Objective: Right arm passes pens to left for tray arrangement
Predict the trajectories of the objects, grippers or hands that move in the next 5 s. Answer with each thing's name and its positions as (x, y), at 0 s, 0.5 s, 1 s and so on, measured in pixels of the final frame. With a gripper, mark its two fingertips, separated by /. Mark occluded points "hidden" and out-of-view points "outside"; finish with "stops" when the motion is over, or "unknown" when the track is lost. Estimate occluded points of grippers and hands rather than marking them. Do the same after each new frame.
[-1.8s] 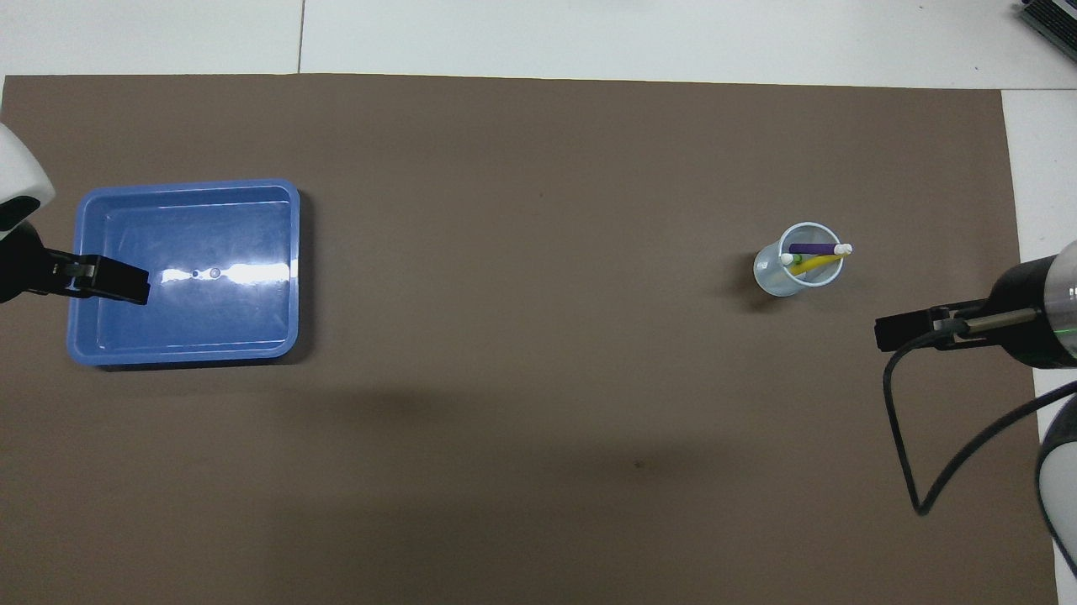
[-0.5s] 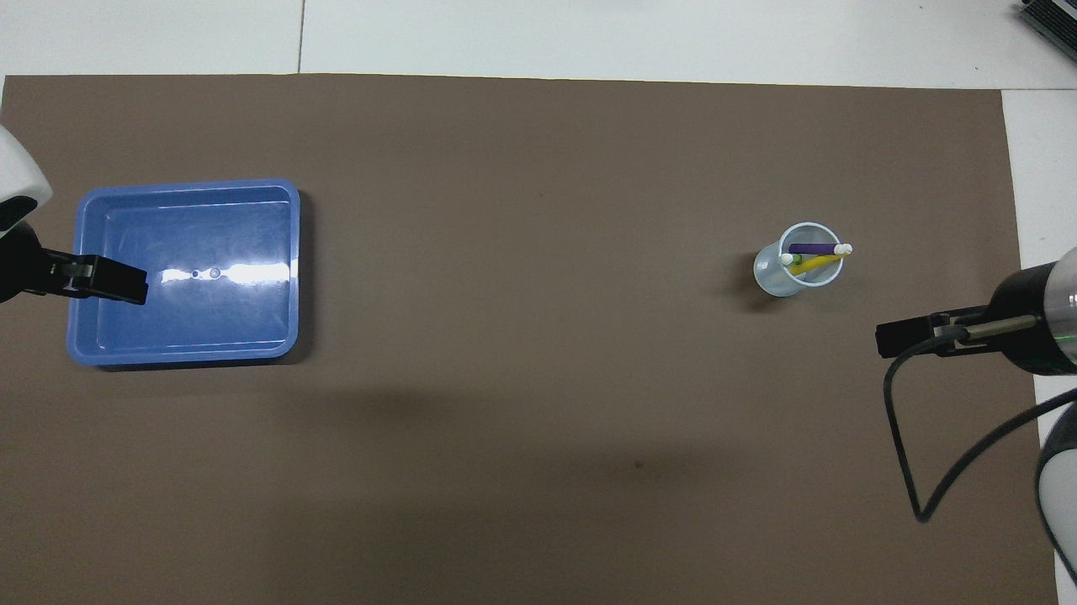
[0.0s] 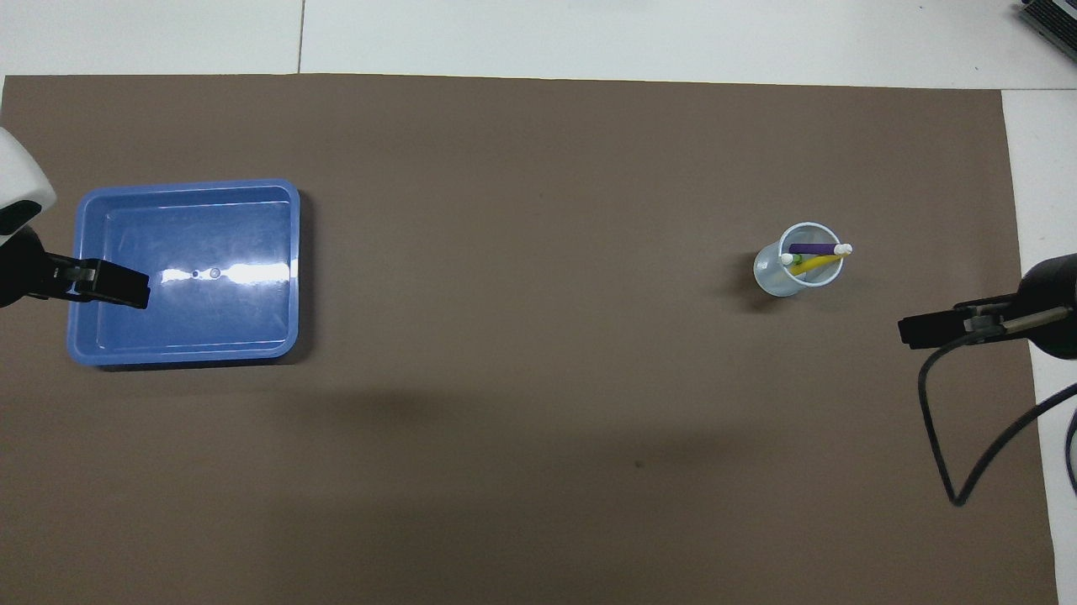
robot's right gripper: (996, 307)/(911, 322) (939, 263)/(868, 276) (875, 246)/(818, 258) (846, 244)/(801, 257) (854, 243)/(810, 258) (847, 241)/(810, 254) (837, 244)/(809, 254) (835, 248)/(807, 257) (832, 254)/(811, 261) stops

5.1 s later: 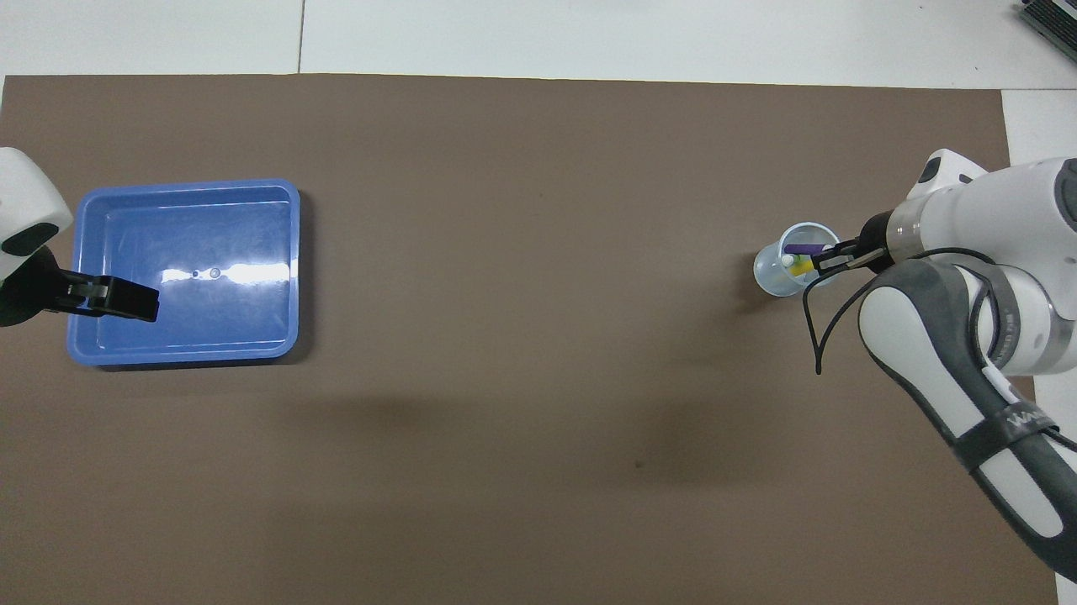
purple pen: (811, 249) (828, 241) (858, 242) (841, 239) (683, 227) (579, 225) (446, 234) (401, 247) stops
robot's left gripper: (147, 309)/(56, 301) (147, 309)/(55, 302) (136, 303)/(50, 299) (155, 292)/(76, 301) (214, 284)/(153, 324) (266, 245)/(235, 315) (321, 192)/(308, 270) (352, 167)/(346, 239) (395, 201)/(384, 264) (403, 219)/(394, 270) (410, 237)/(408, 252)
robot's right gripper: (827, 257)/(817, 261) (837, 251)/(826, 255) (885, 249)/(872, 254) (849, 249)/(836, 251) (682, 240)/(668, 236) (545, 242)/(534, 232) (442, 255)/(432, 243) (420, 265)/(410, 254) (418, 266)/(408, 255) (415, 269)/(405, 258) (411, 274)/(401, 263)

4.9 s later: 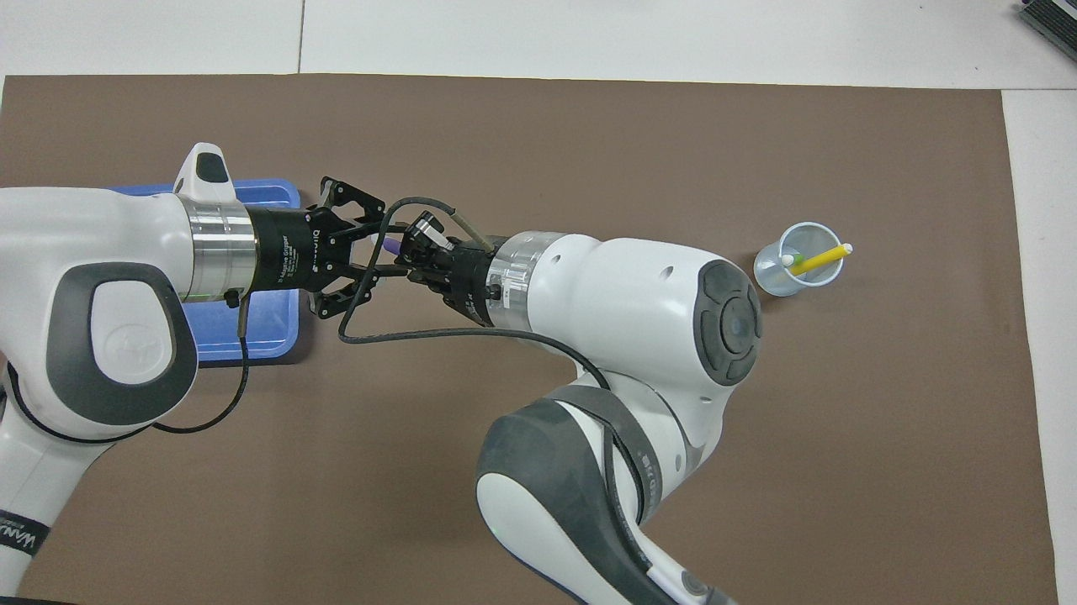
purple pen: (397, 247) (391, 248) (383, 249) (348, 258) (257, 263) (184, 264) (160, 261) (140, 261) (125, 257) (122, 258) (128, 267)
robot's left gripper: (412, 234)/(408, 260) (410, 237)/(408, 252) (389, 231)/(387, 246) (329, 250)/(323, 261) (254, 261)/(243, 266) (194, 259)/(182, 260) (166, 261)/(154, 262) (148, 258)/(137, 259) (137, 253)/(125, 252) (133, 256)/(121, 255) (137, 264)/(125, 264)
robot's right gripper: (415, 269)/(405, 258) (411, 274)/(401, 263) (441, 276)/(405, 233) (537, 269)/(480, 217) (703, 251)/(636, 227) (805, 254)/(734, 255) (824, 262)/(754, 277) (818, 262)/(756, 279) (808, 264)/(769, 276) (808, 262)/(775, 272) (805, 257)/(772, 267)

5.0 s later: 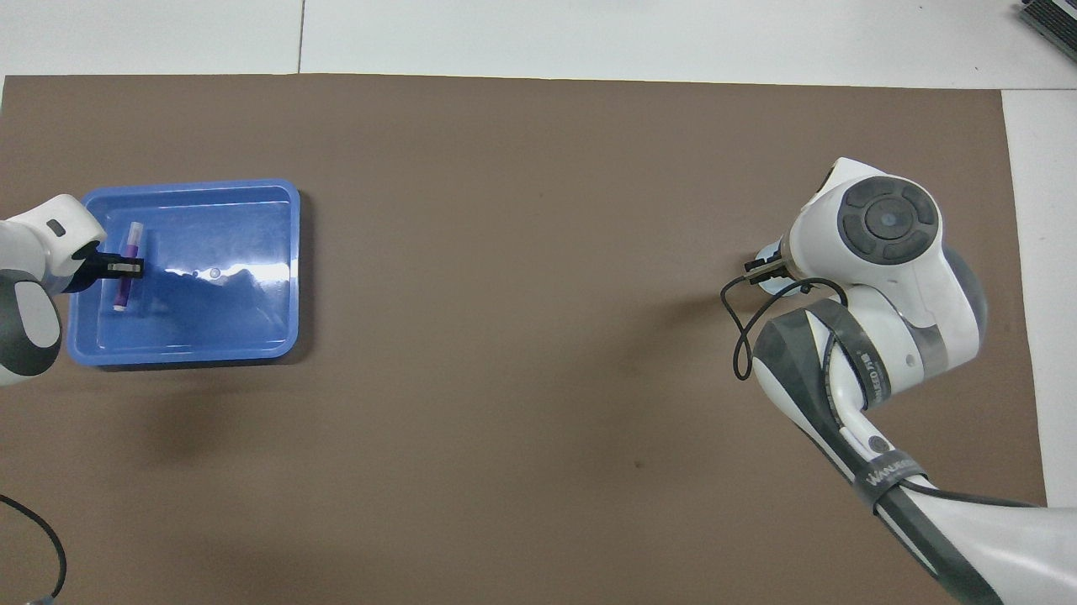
green pen: hidden hidden hidden hidden hidden hidden hidden (793, 245) (693, 235) (585, 218) (507, 202)
robot's left gripper: (137, 264)/(125, 263) (130, 269)/(118, 268) (128, 272)/(117, 271) (140, 273)/(106, 271) (142, 273)/(106, 271) (148, 273)/(93, 269) (141, 262)/(79, 258) (153, 258)/(94, 257) (196, 258)/(144, 269) (258, 252)/(219, 292) (305, 219)/(276, 284)
robot's right gripper: (805, 257)/(772, 267) (802, 257)/(775, 266) (798, 260)/(775, 267) (797, 260)/(780, 266) (800, 255)/(787, 259) (820, 253)/(807, 257) (848, 252)/(833, 256) (823, 244)/(808, 246) (731, 236)/(717, 231) (602, 221)/(590, 211) (525, 208)/(515, 196)

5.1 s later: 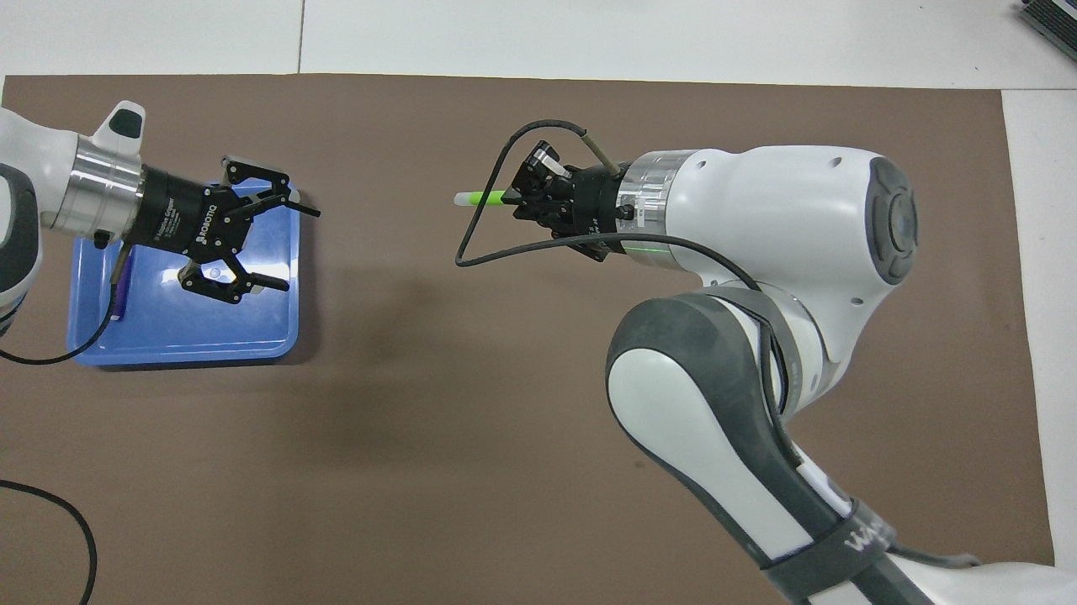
green pen: (491, 198) (485, 199) (481, 200) (481, 200) (481, 200) (481, 200) (477, 202) (473, 206) (439, 226) (350, 245) (270, 255)
robot's left gripper: (311, 214)/(283, 281) (354, 181)/(335, 257) (416, 172)/(402, 250) (466, 166)/(457, 241) (481, 173)/(476, 239) (482, 179)/(479, 229) (482, 193)/(482, 208) (483, 194)/(482, 209) (442, 214)/(437, 228) (356, 228)/(347, 238) (284, 243)/(273, 248)
robot's right gripper: (520, 207)/(511, 196) (510, 210)/(501, 198) (510, 210)/(501, 198) (510, 210)/(501, 198) (510, 210)/(501, 198) (510, 210)/(501, 198) (508, 214)/(499, 203) (518, 216)/(499, 192) (603, 221)/(555, 161) (775, 224)/(713, 196) (888, 214)/(820, 210)

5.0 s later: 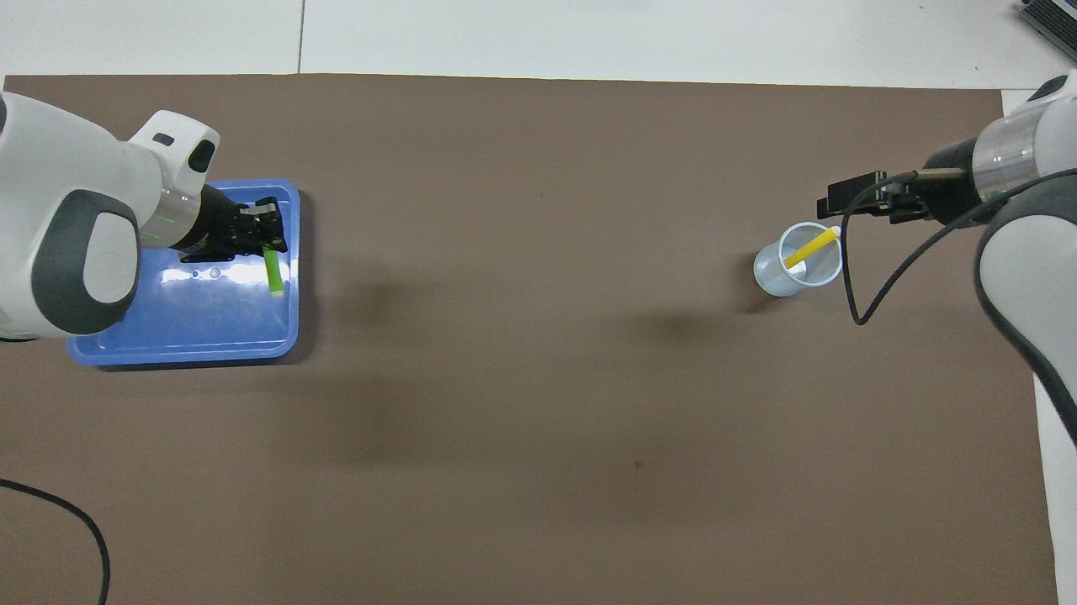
green pen: (271, 255) (218, 250) (200, 248) (187, 263) (177, 274) (173, 276) (177, 282) stops
robot's left gripper: (285, 243)/(274, 248) (227, 242)/(215, 244) (199, 238)/(187, 239) (193, 254)/(181, 254) (187, 267)/(176, 267) (185, 269)/(173, 269) (188, 276)/(177, 276) (193, 276)/(171, 276) (199, 276)/(164, 277) (201, 276)/(160, 276) (195, 260)/(134, 260)
robot's right gripper: (887, 214)/(820, 209) (924, 214)/(858, 219) (934, 220)/(870, 229) (911, 221)/(852, 231) (879, 224)/(829, 233) (854, 232)/(820, 238) (851, 232)/(824, 238) (843, 232)/(820, 237) (837, 229)/(818, 233) stops

